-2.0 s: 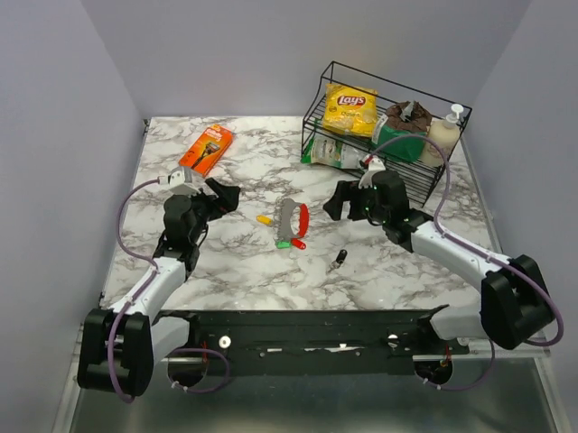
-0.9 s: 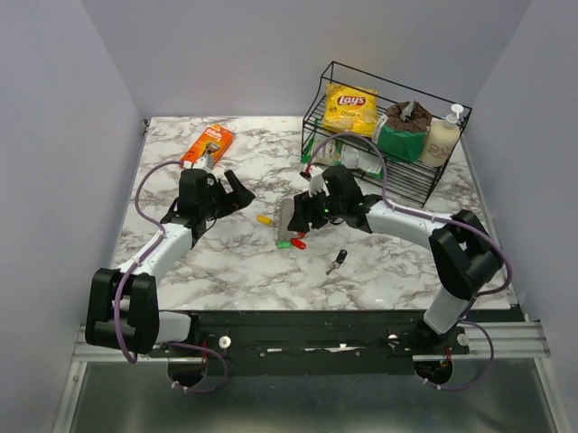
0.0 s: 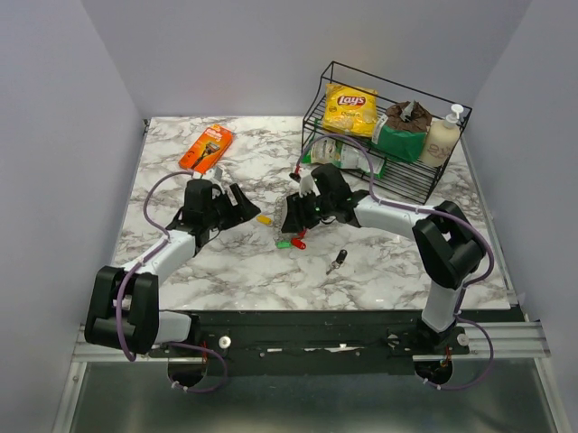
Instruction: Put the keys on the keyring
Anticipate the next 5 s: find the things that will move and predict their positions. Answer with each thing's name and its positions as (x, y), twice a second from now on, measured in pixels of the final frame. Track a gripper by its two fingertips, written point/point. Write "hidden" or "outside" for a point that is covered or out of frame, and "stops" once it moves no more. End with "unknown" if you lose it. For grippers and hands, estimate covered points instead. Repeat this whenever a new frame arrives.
metal keyring holder with red handle: (293, 220) (293, 220) (293, 220) (292, 221) (289, 223) (287, 225) (288, 226) (288, 225) (288, 225) (288, 226) (284, 229)
robot's left gripper: (242, 216)/(259, 210) (267, 240)/(274, 238) (271, 238)/(276, 236) (277, 235)/(277, 235) (273, 234)/(273, 234) (262, 237)/(276, 235) (259, 225)/(272, 224) (267, 232)/(272, 231) stops

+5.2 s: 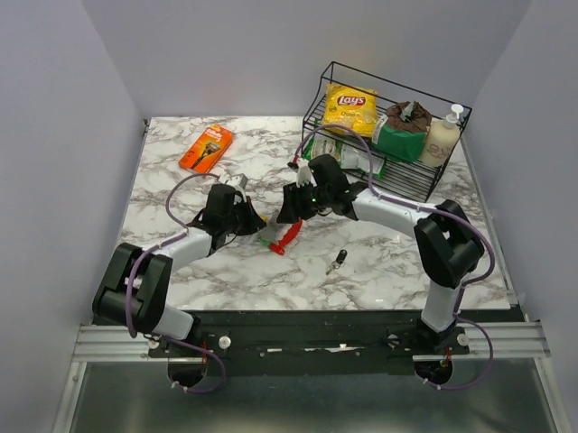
metal keyring holder with red handle: (282, 230) (273, 216) (279, 216) (292, 224) (302, 235) (303, 237) (304, 240) (302, 243) (295, 242) stops
robot's left gripper: (265, 223)/(265, 223) (258, 202)/(258, 202) (262, 200)/(262, 200) (274, 214)/(274, 214) (284, 216)/(284, 216) (289, 220)/(289, 220) (289, 220)/(289, 220) (288, 218)/(288, 219) (275, 201)/(282, 213) (280, 208)/(286, 218) (281, 210)/(285, 221)
robot's right gripper: (277, 221)/(287, 216) (286, 206)/(296, 200) (291, 195)/(301, 186) (293, 197)/(299, 181) (293, 215)/(292, 198) (291, 218)/(289, 210) (289, 219)/(288, 215) (288, 218)/(288, 218) (289, 217)/(289, 217) (289, 218)/(289, 218) (291, 223)/(291, 223)

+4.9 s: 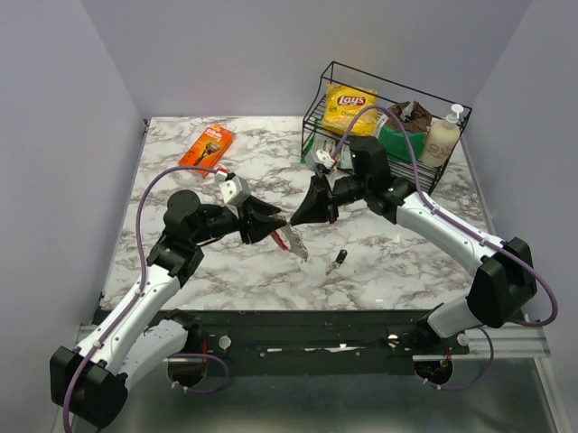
metal keyring holder with red handle: (289, 241) (295, 243) (295, 239) (294, 239) (294, 243) (294, 246) (295, 249) (295, 251) (296, 252) (298, 248) (300, 244)
robot's left gripper: (281, 210)/(286, 221) (283, 215)/(286, 226) (287, 227)/(288, 232) (288, 230)/(288, 235) (287, 229)/(287, 233) (289, 225)/(290, 231) (288, 223)/(289, 229) (284, 220)/(285, 224) (258, 208)/(262, 214) (258, 208)/(263, 213) (266, 213)/(271, 224)
robot's right gripper: (291, 222)/(291, 222) (293, 223)/(293, 223) (295, 224)/(295, 224) (294, 223)/(294, 223) (296, 227)/(296, 227) (296, 227)/(296, 227) (293, 225)/(293, 225) (292, 223)/(292, 223) (298, 233)/(298, 233) (303, 232)/(303, 232) (301, 225)/(301, 225)

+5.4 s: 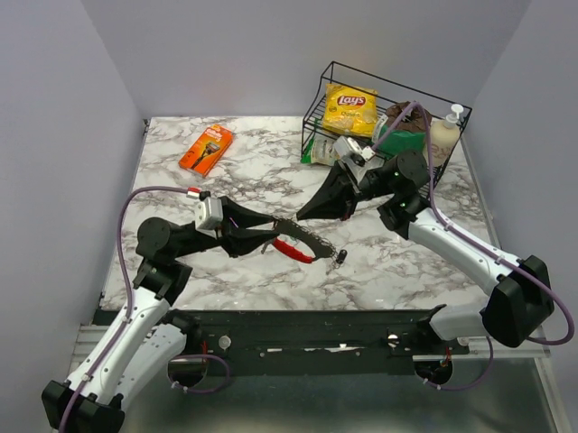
metal keyring holder with red handle: (302, 241) (295, 235) (293, 234) (291, 236) (287, 237) (281, 239) (277, 238) (273, 236) (269, 244) (267, 252) (268, 253)
robot's left gripper: (277, 219)/(279, 231) (273, 218)/(275, 229) (276, 215)/(278, 225) (281, 215)/(283, 223) (284, 215)/(286, 223) (287, 213)/(288, 219) (289, 216)/(289, 216) (287, 214)/(287, 214) (278, 223)/(278, 223) (279, 231)/(279, 231) (287, 237)/(287, 237)
robot's right gripper: (297, 215)/(297, 215) (296, 213)/(296, 213) (292, 213)/(292, 213) (292, 213)/(292, 213) (291, 213)/(291, 213) (290, 214)/(290, 214) (291, 215)/(291, 215) (291, 219)/(288, 213) (289, 228)/(286, 216) (286, 230)/(286, 221) (286, 231)/(286, 228)

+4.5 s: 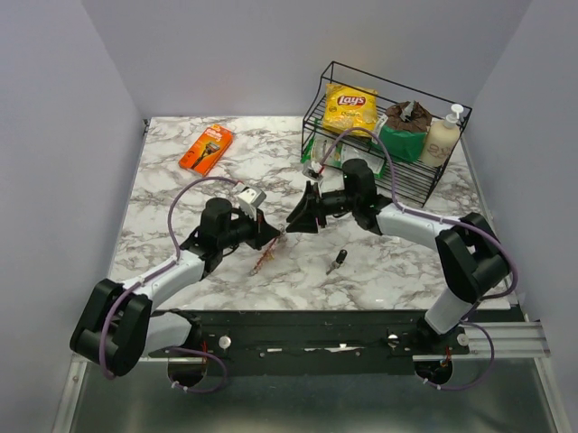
metal keyring holder with red handle: (267, 253) (268, 253) (269, 253) (269, 251) (270, 248) (274, 245) (277, 244) (279, 244) (281, 243) (284, 242) (288, 242)
robot's left gripper: (280, 231)/(280, 231) (287, 237)/(287, 237) (287, 237)/(287, 237) (287, 234)/(287, 234) (287, 227)/(287, 227) (289, 224)/(289, 224) (290, 221)/(290, 221) (292, 220)/(292, 220) (292, 219)/(292, 219) (292, 218)/(292, 218) (279, 220)/(286, 224)
robot's right gripper: (286, 230)/(286, 221) (286, 231)/(286, 228) (288, 234)/(288, 231) (292, 241)/(293, 236) (287, 238)/(290, 237) (285, 239)/(289, 242) (284, 239)/(287, 242) (283, 237)/(285, 239) (285, 236)/(285, 236) (287, 234)/(287, 234) (290, 230)/(290, 230)

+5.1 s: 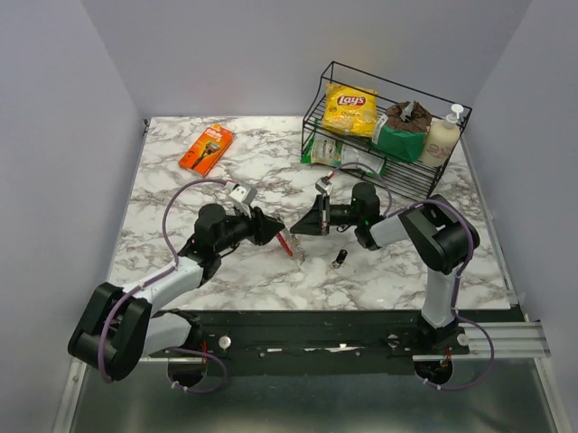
metal keyring holder with red handle: (289, 242) (293, 239) (300, 251) (304, 256) (306, 256) (306, 256) (306, 254) (306, 253) (305, 262) stops
robot's left gripper: (277, 220)/(284, 224) (276, 224)/(281, 228) (285, 228)/(291, 234) (288, 245)/(293, 254) (298, 245)/(301, 251) (299, 240)/(302, 246) (301, 236)/(304, 244) (300, 233)/(304, 240) (293, 237)/(298, 244) (291, 234)/(298, 242) (279, 212)/(290, 218)
robot's right gripper: (291, 230)/(291, 230) (294, 229)/(294, 229) (297, 235)/(297, 235) (300, 240)/(300, 240) (301, 239)/(301, 239) (302, 239)/(302, 239) (303, 236)/(303, 236) (303, 235)/(304, 236) (303, 236)/(305, 238) (304, 234)/(310, 236) (313, 233)/(329, 229)

